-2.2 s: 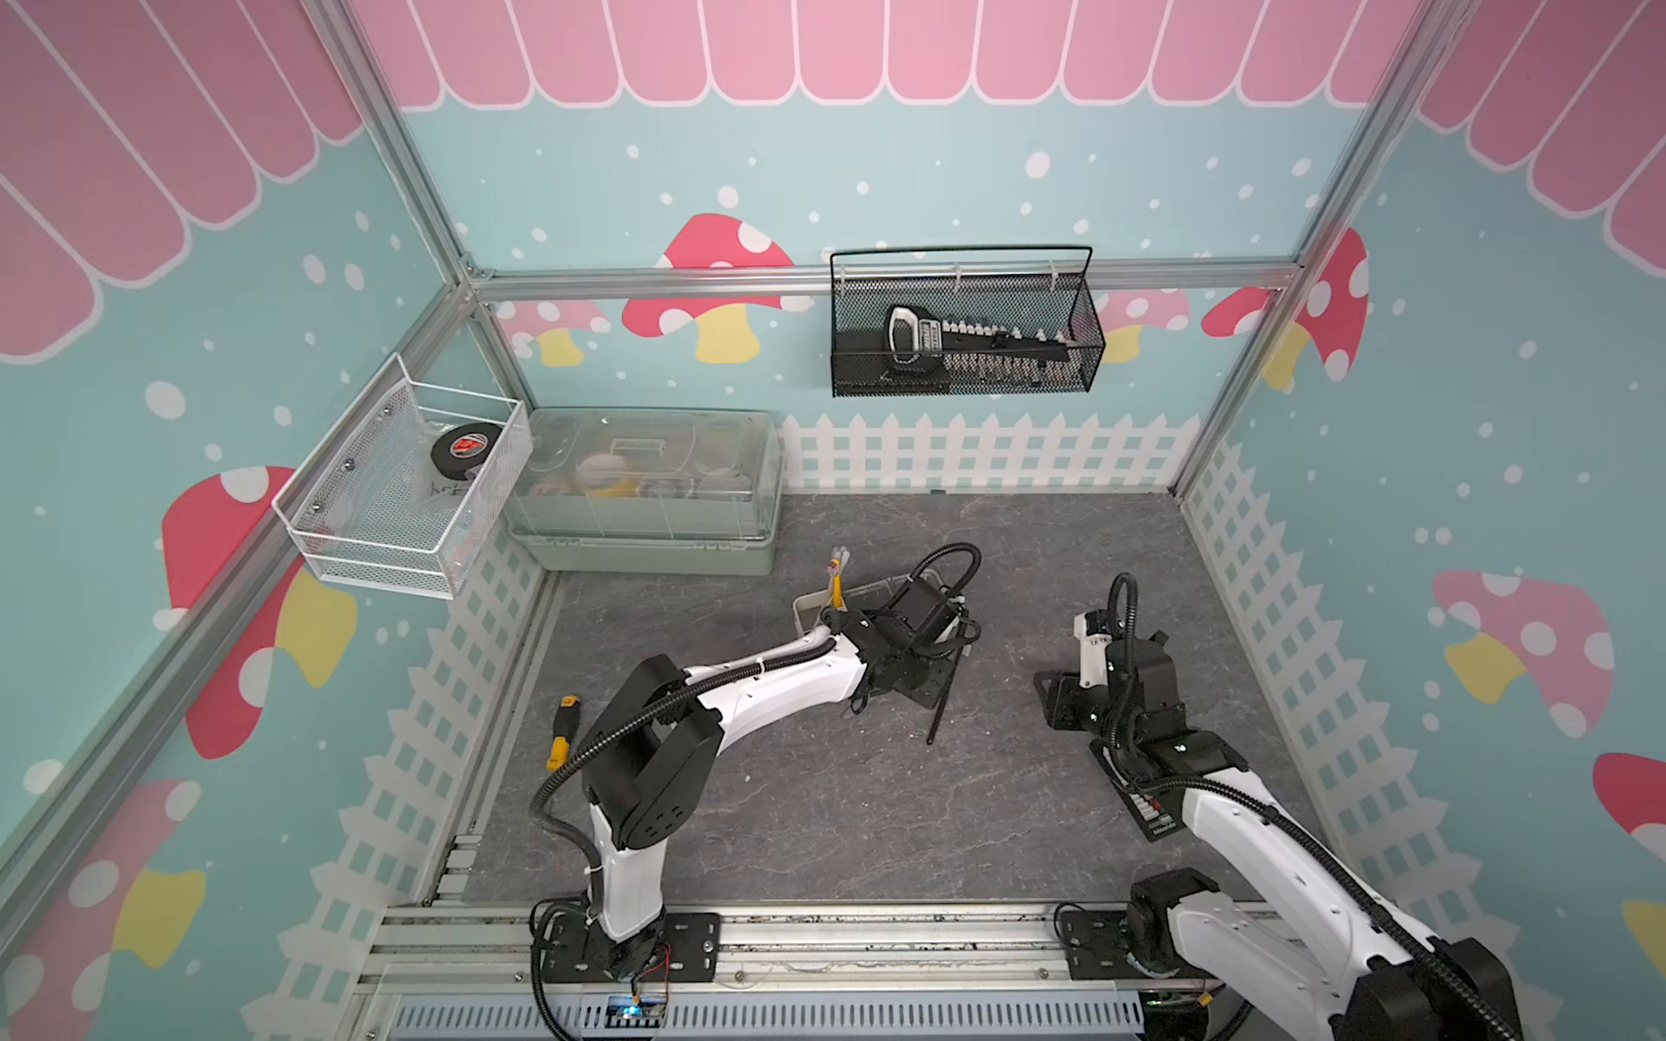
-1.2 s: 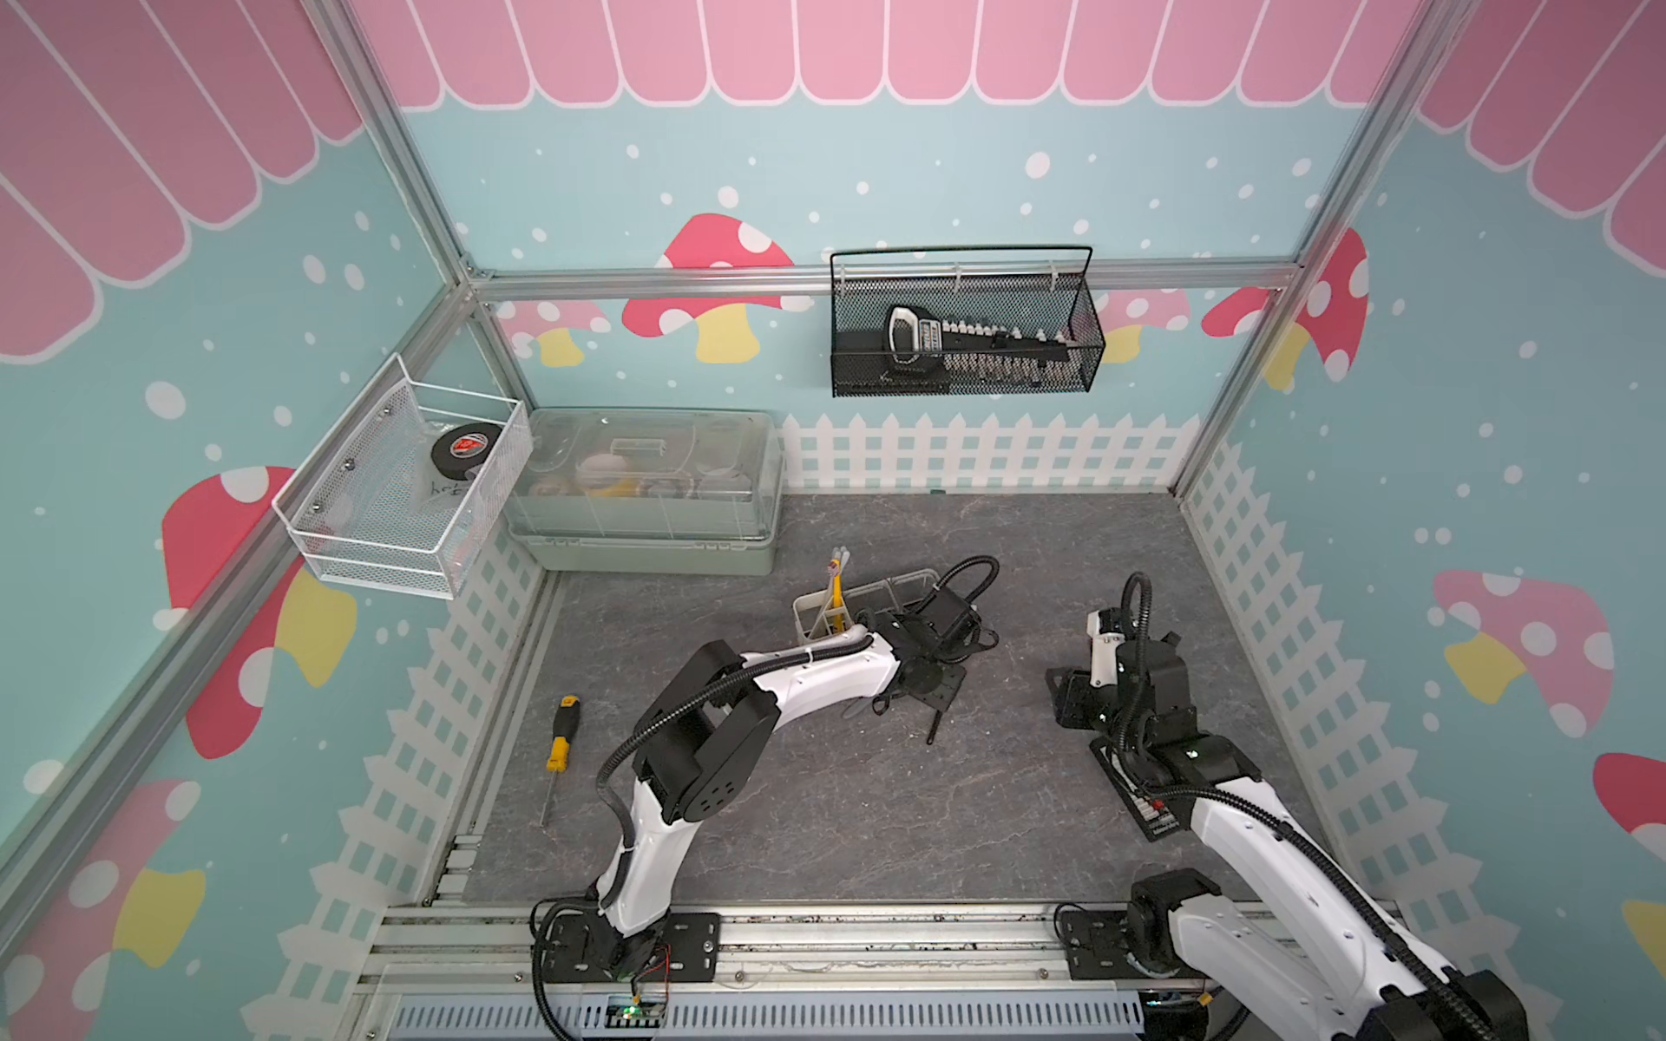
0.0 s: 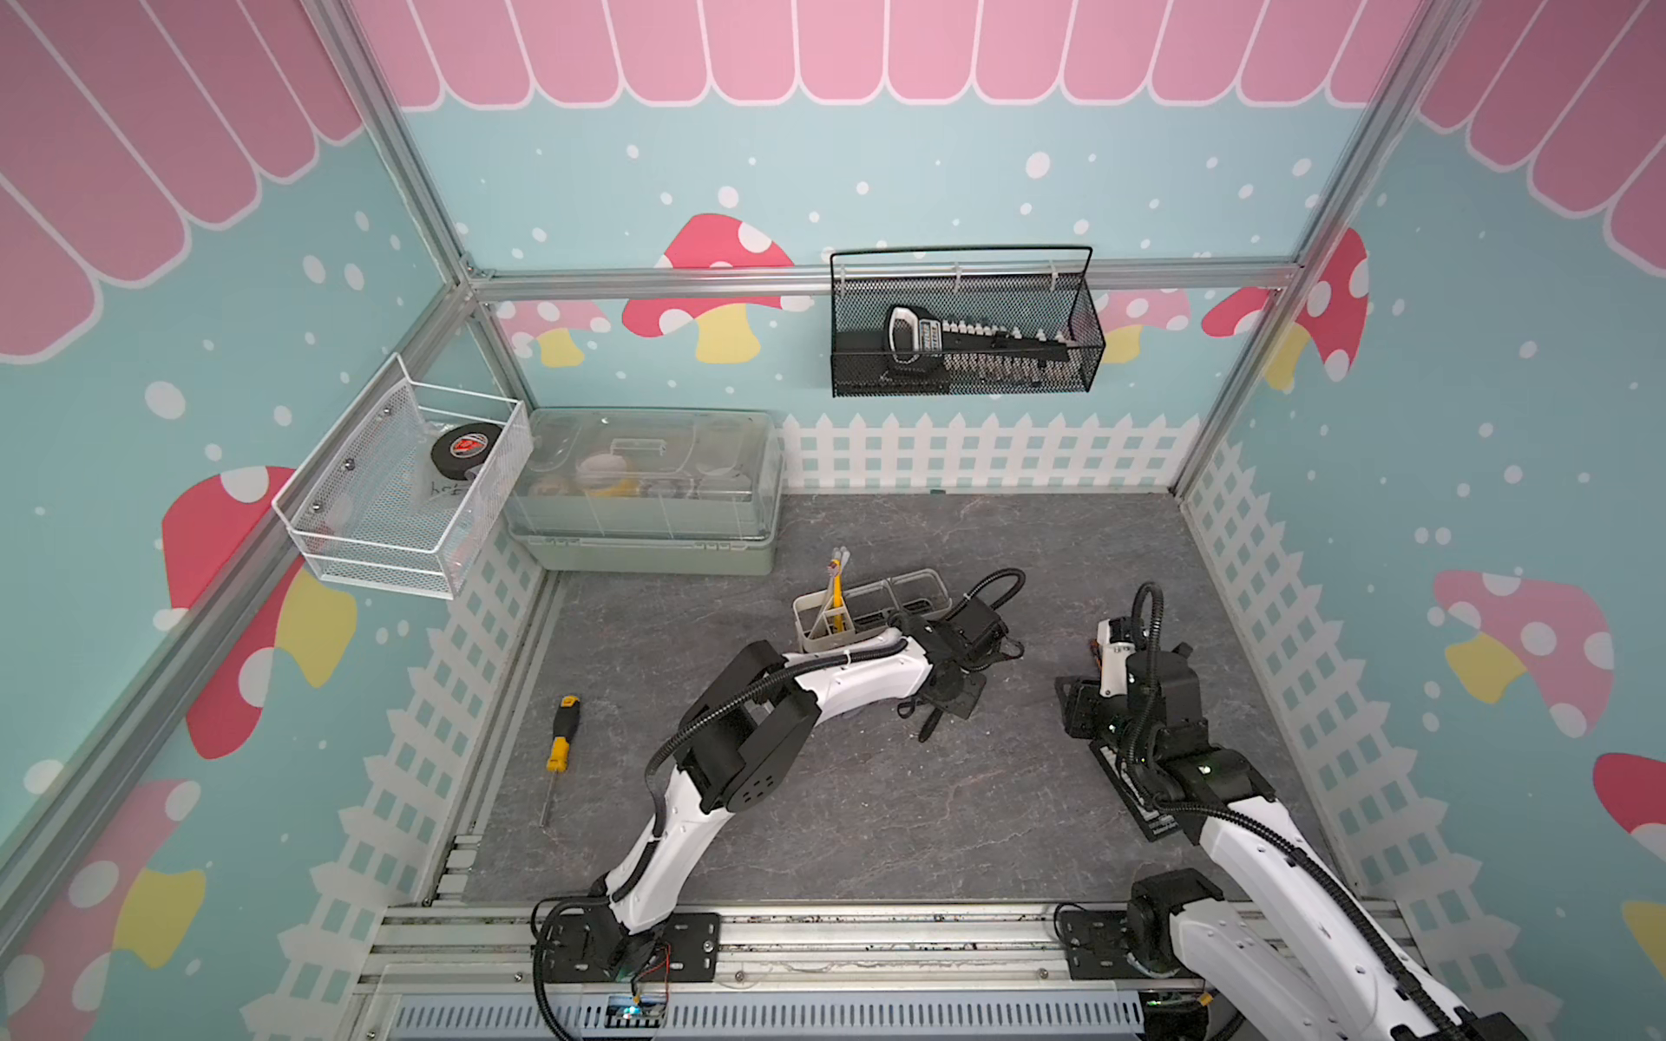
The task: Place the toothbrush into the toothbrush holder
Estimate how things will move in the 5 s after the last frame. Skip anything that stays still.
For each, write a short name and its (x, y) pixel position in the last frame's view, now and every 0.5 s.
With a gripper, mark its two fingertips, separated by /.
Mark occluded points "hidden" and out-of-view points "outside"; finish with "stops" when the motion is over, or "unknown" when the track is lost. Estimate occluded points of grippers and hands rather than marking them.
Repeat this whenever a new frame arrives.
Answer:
black toothbrush: (950, 692) (943, 709) (950, 698) (967, 676) (980, 684) (990, 685) (999, 687) (1002, 683) (1012, 678) (1025, 672) (981, 630)
robot's left gripper: (950, 693)/(952, 693) (946, 710)/(948, 712) (953, 697)/(955, 698) (972, 670)/(974, 672) (986, 685)/(988, 687) (995, 684)/(997, 685) (1004, 687)/(1006, 689) (1005, 683)/(1006, 684) (980, 654)/(990, 662) (913, 636)/(925, 643) (798, 629)/(813, 632)
robot's right gripper: (1057, 681)/(1082, 684) (1055, 690)/(1080, 692) (1032, 693)/(1065, 694) (1011, 678)/(1041, 672) (1013, 657)/(1040, 650) (1016, 648)/(1035, 645) (1023, 636)/(1029, 636) (1022, 630)/(1024, 630) (1033, 634)/(1035, 634) (1038, 622)/(1040, 622) (997, 578)/(999, 578)

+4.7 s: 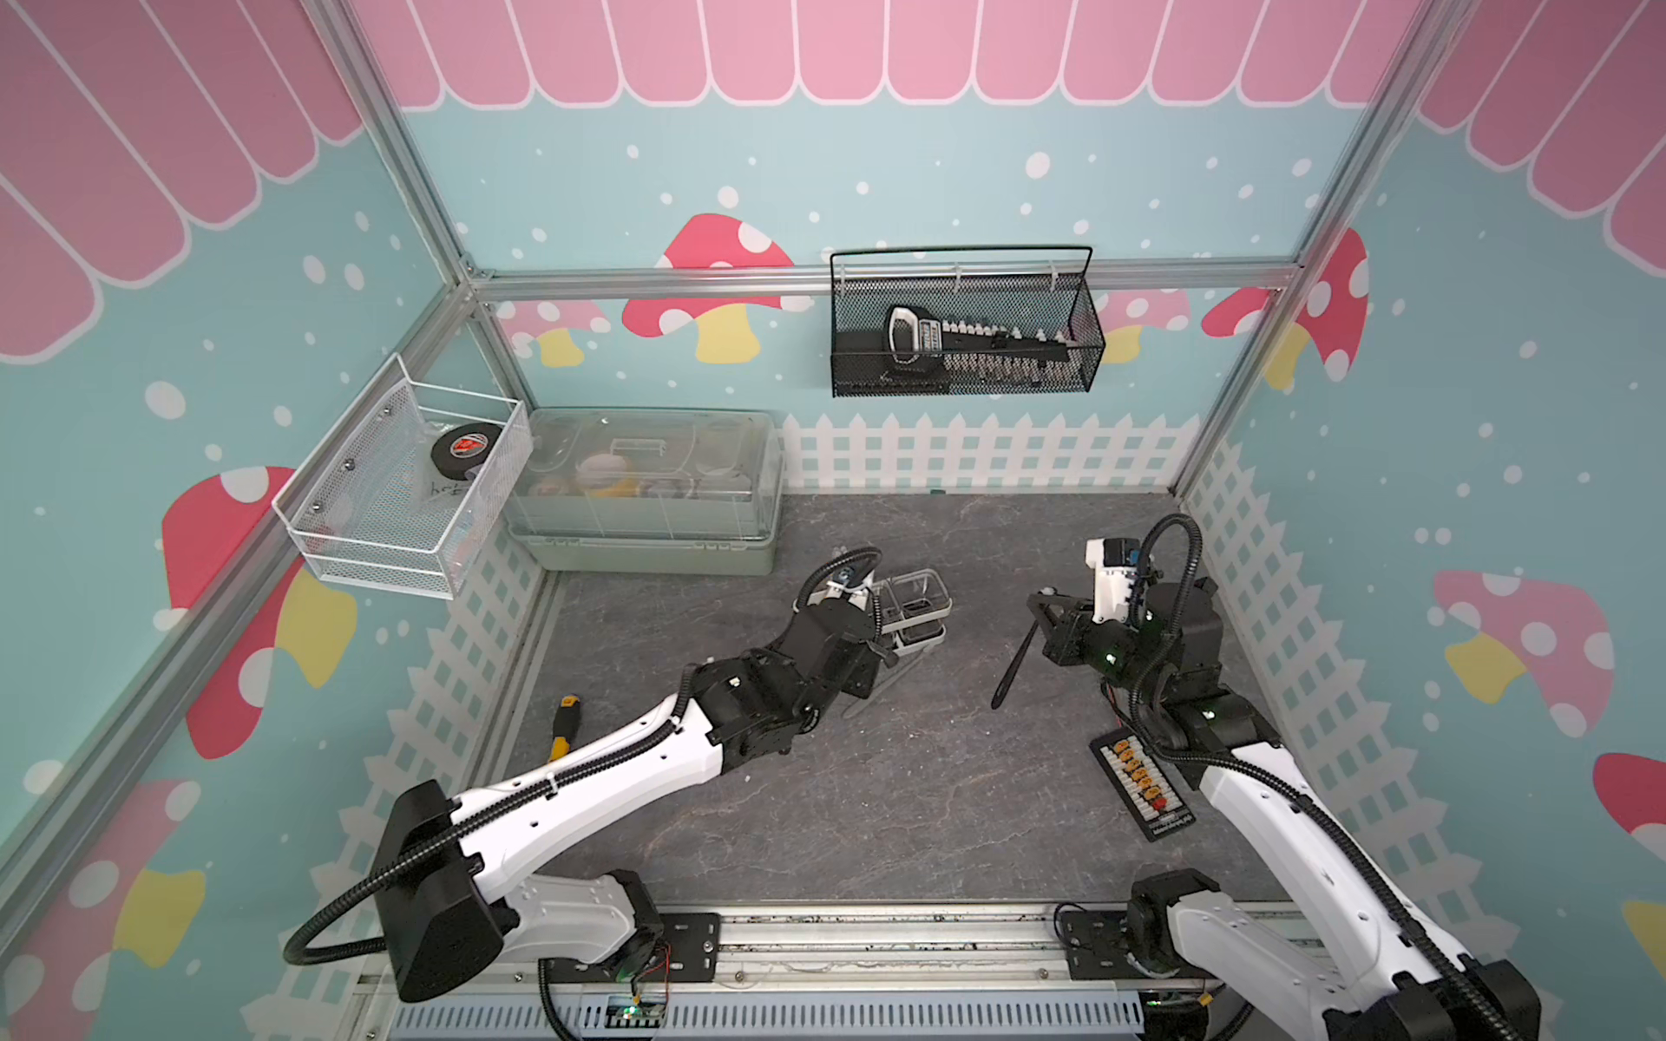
black toothbrush: (1020, 651) (947, 612) (880, 580) (862, 580) (843, 580) (836, 586) (837, 591) stops
robot's left gripper: (851, 622)/(866, 627) (760, 637)/(777, 638) (721, 647)/(737, 645) (719, 655)/(734, 652) (722, 659)/(736, 656) (724, 659)/(738, 655) stops
robot's right gripper: (1031, 598)/(1034, 598) (948, 559)/(949, 558) (872, 530)/(874, 529) (842, 539)/(844, 538) (830, 532)/(832, 531) (825, 540)/(826, 538) (824, 579)/(826, 578) (823, 582)/(824, 580) (821, 587)/(823, 585) (824, 601)/(835, 590) (837, 599)/(856, 580)

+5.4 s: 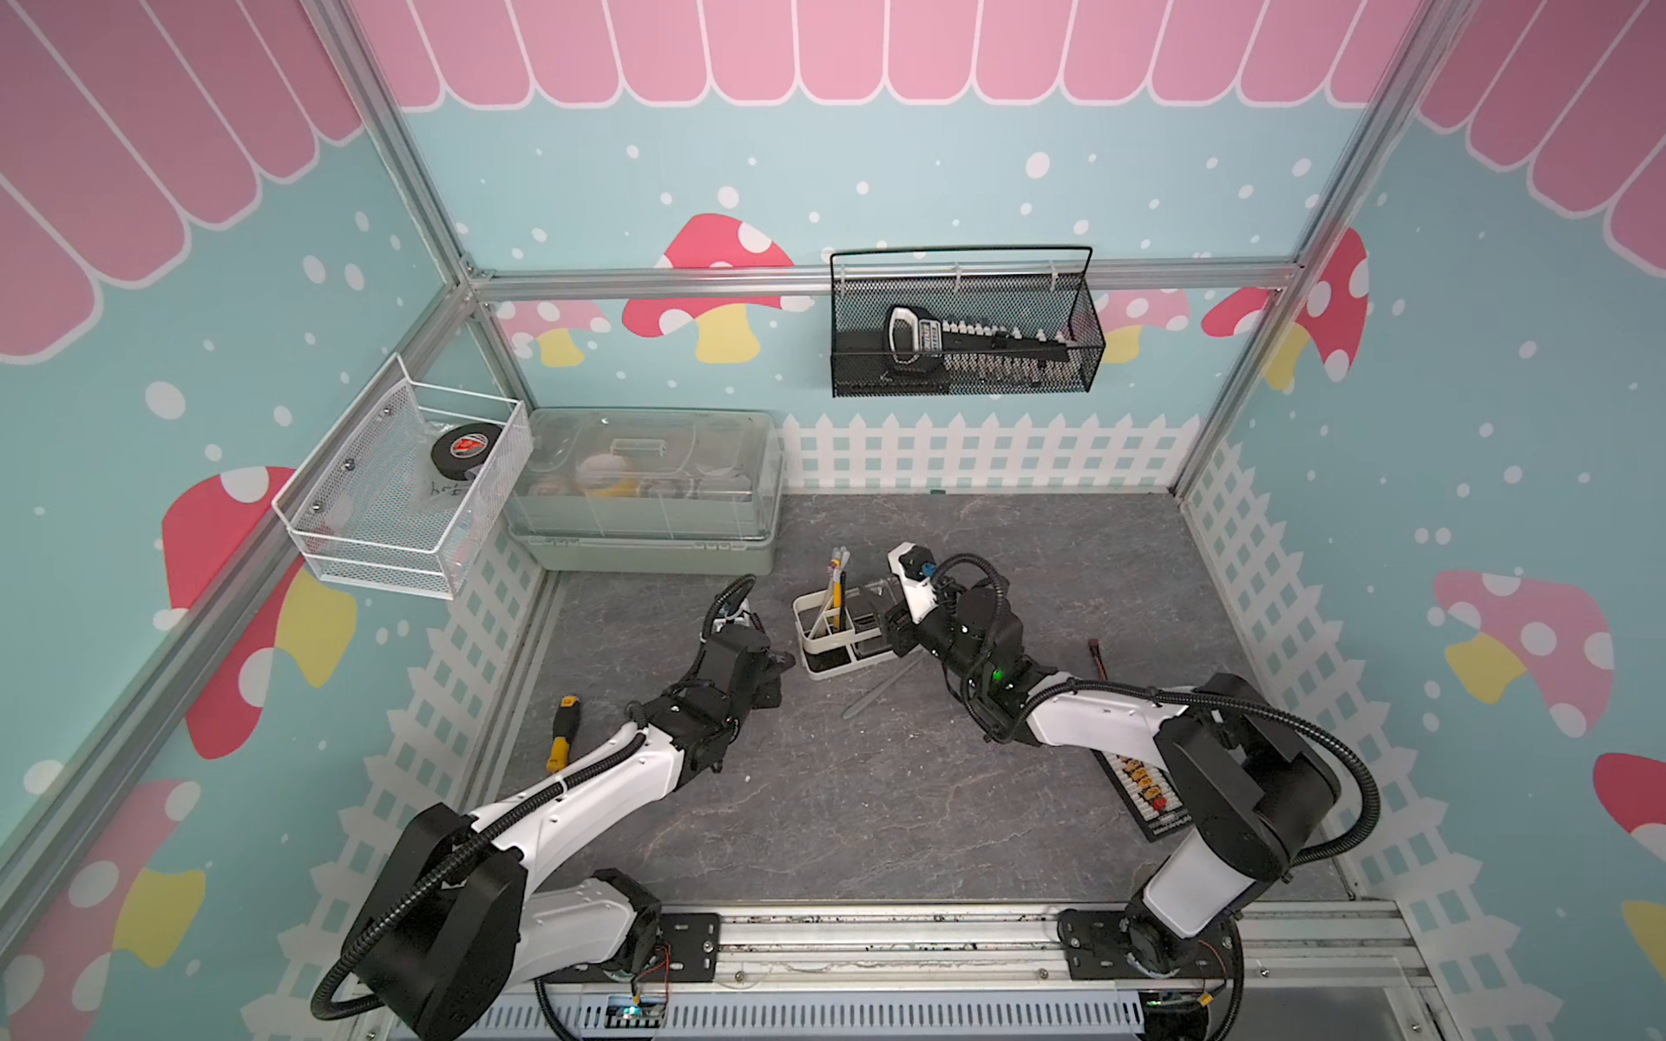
translucent grey toothbrush: (882, 690) (882, 690) (882, 690) (882, 690) (882, 690) (882, 690) (882, 690) (882, 690) (882, 688) (893, 679) (912, 670)
robot's left gripper: (746, 658)/(765, 657) (823, 665)/(843, 672) (888, 661)/(907, 673) (887, 666)/(906, 677) (884, 675)/(903, 687) (877, 679)/(897, 691) (878, 672)/(898, 682) (882, 669)/(901, 678) (893, 672)/(894, 673) (889, 690)/(890, 691) (916, 671)/(917, 672)
robot's right gripper: (861, 588)/(889, 568) (964, 552)/(1001, 548) (1001, 589)/(1036, 590) (999, 599)/(1033, 600) (1008, 619)/(1042, 620) (1017, 629)/(1052, 631) (1014, 624)/(1047, 626) (1015, 632)/(1048, 635) (1018, 642)/(1052, 645) (1024, 678)/(1061, 672) (989, 702)/(1016, 689)

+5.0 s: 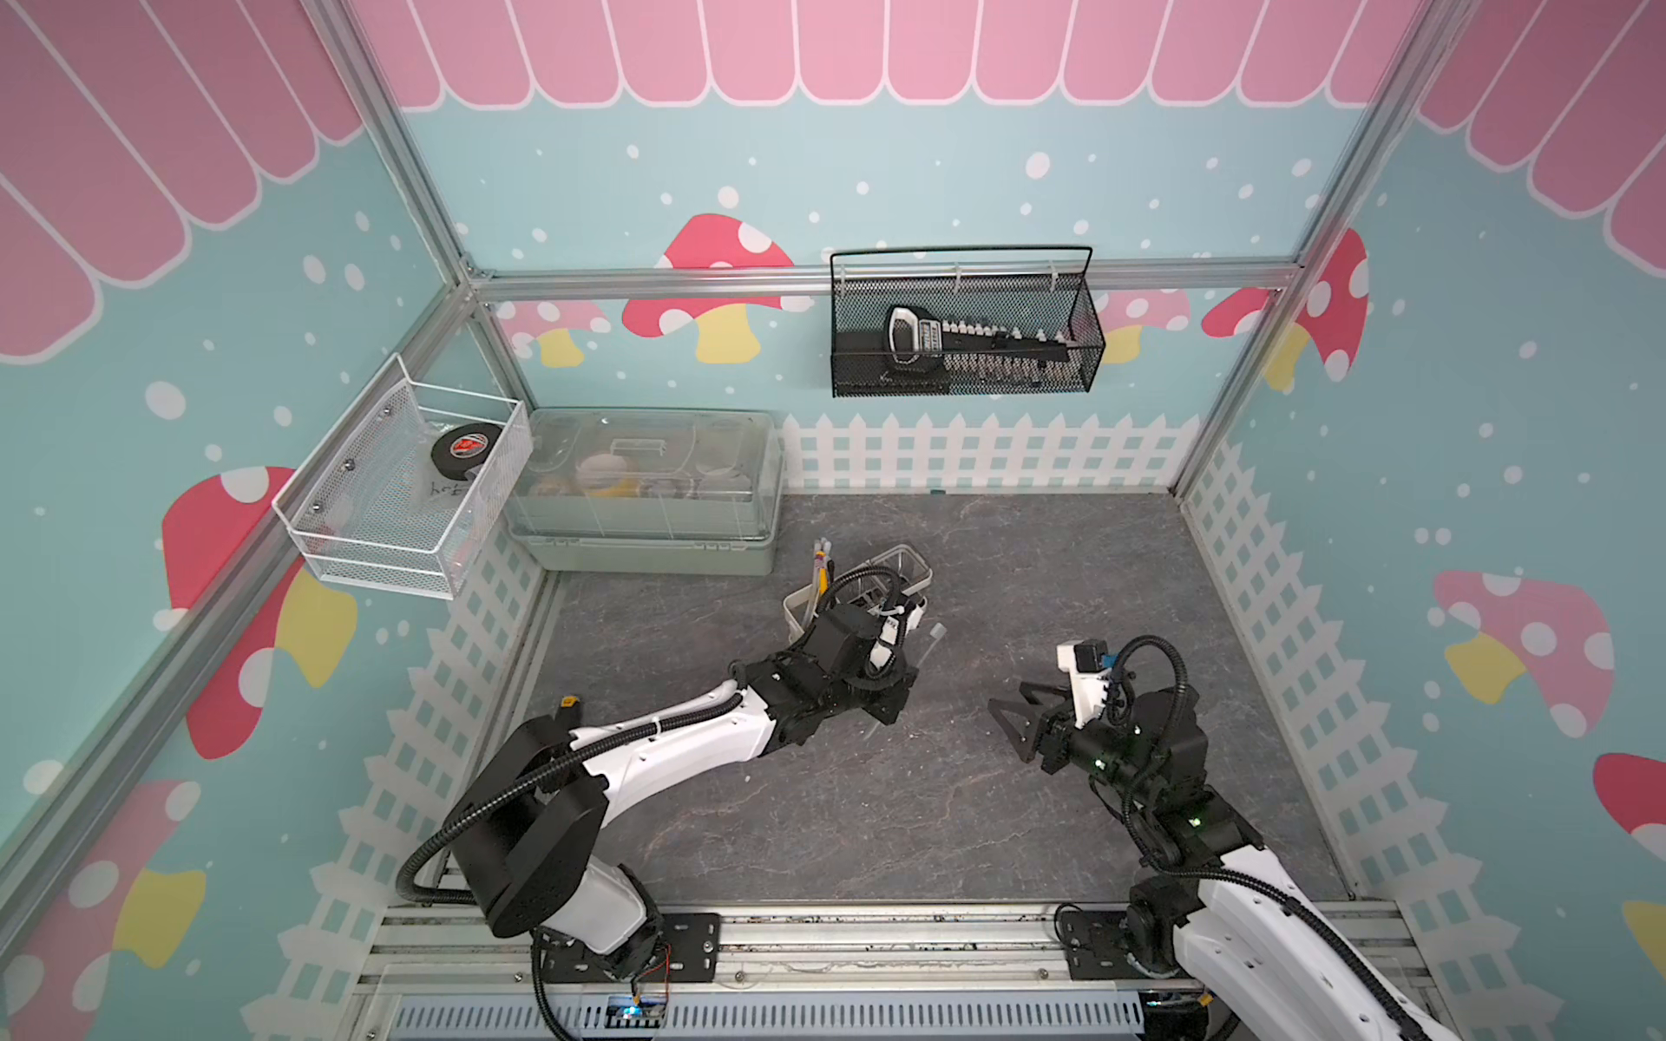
translucent grey toothbrush: (908, 669) (958, 687) (977, 702) (983, 703) (981, 683) (942, 628) (863, 580) (829, 566) (821, 577) (820, 589) (820, 593)
robot's left gripper: (913, 673)/(915, 674) (960, 693)/(961, 694) (978, 712)/(979, 713) (978, 704)/(978, 705) (949, 681)/(950, 682) (777, 620)/(781, 620) (723, 625)/(727, 625) stops
robot's right gripper: (990, 702)/(1018, 689) (983, 682)/(1005, 665) (989, 657)/(999, 649) (995, 647)/(995, 647) (998, 630)/(999, 630) (939, 568)/(940, 568) (846, 519)/(847, 518) (817, 488)/(818, 487) (813, 517)/(814, 516) (821, 540)/(822, 539) (821, 547)/(822, 547)

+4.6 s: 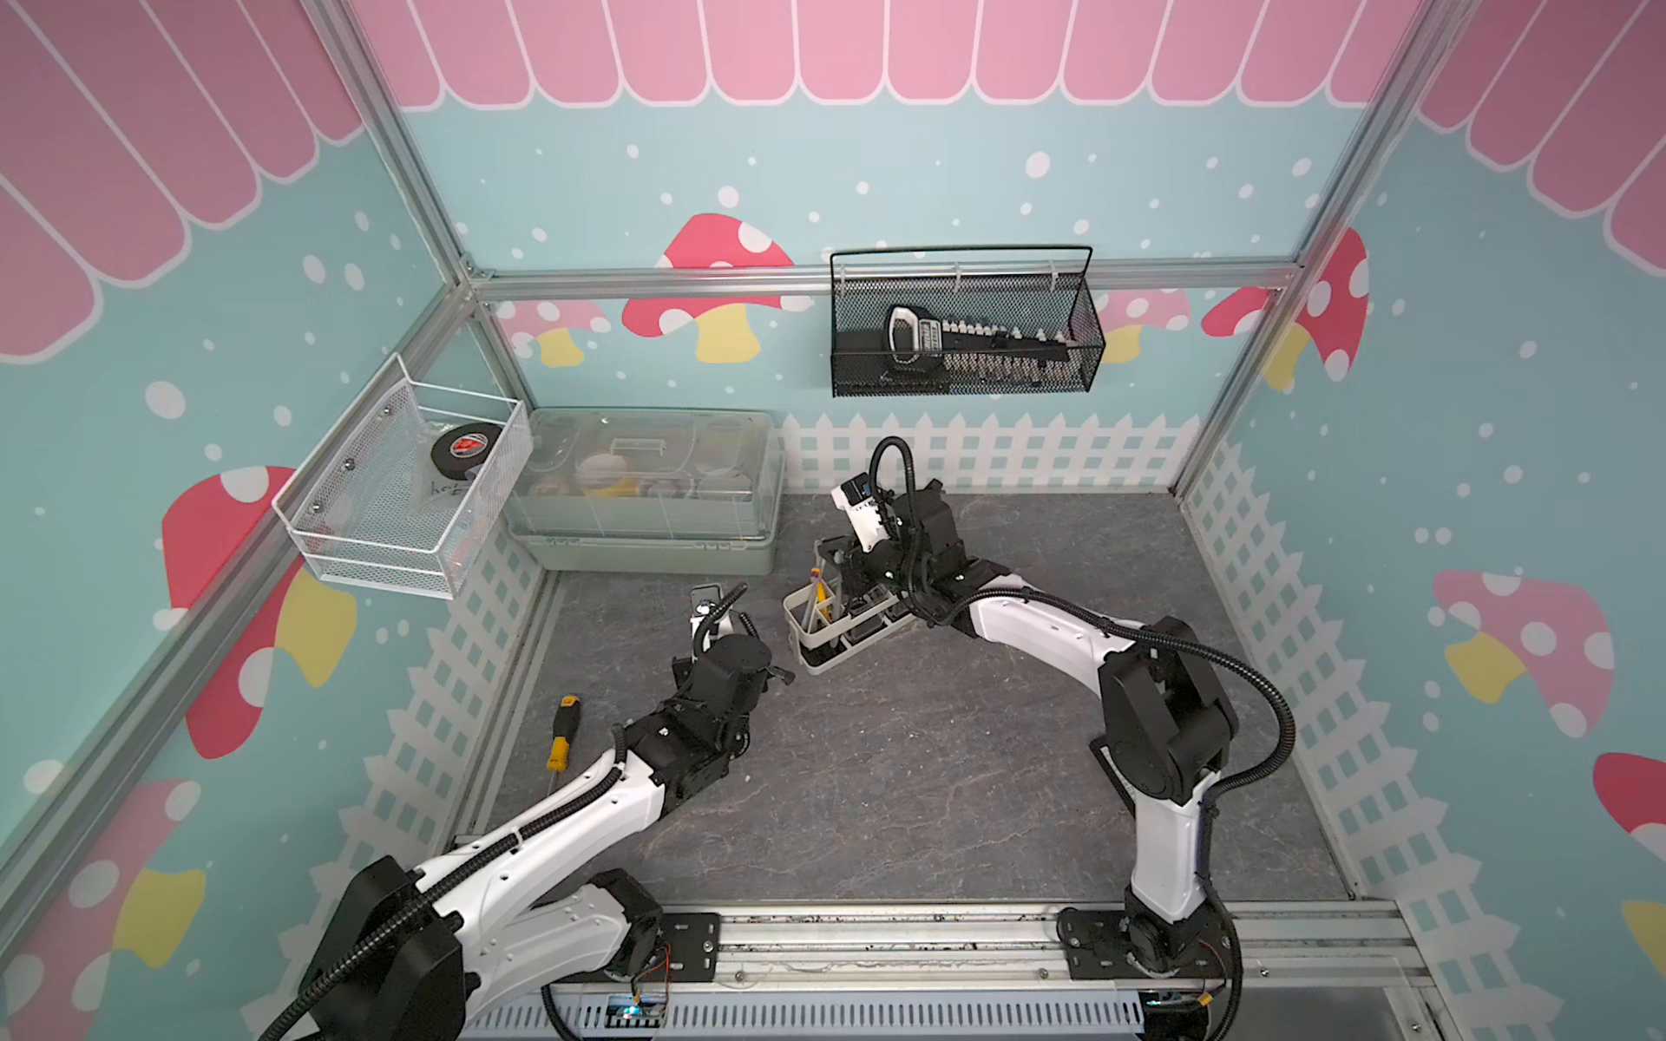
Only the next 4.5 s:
robot's left gripper: (720, 630)/(723, 629) (723, 630)/(727, 630) (726, 631)/(730, 631) (728, 631)/(731, 631) (729, 631)/(733, 631) (719, 632)/(742, 630) (670, 619)/(713, 611) (619, 643)/(659, 632) (620, 631)/(685, 616) (622, 626)/(687, 611)
robot's right gripper: (821, 548)/(822, 547) (821, 545)/(823, 544) (820, 556)/(821, 556) (822, 560)/(825, 558) (818, 558)/(831, 550) (856, 534)/(886, 517) (1044, 590)/(1089, 585) (1089, 643)/(1132, 643) (1075, 632)/(1141, 632) (1087, 631)/(1154, 637)

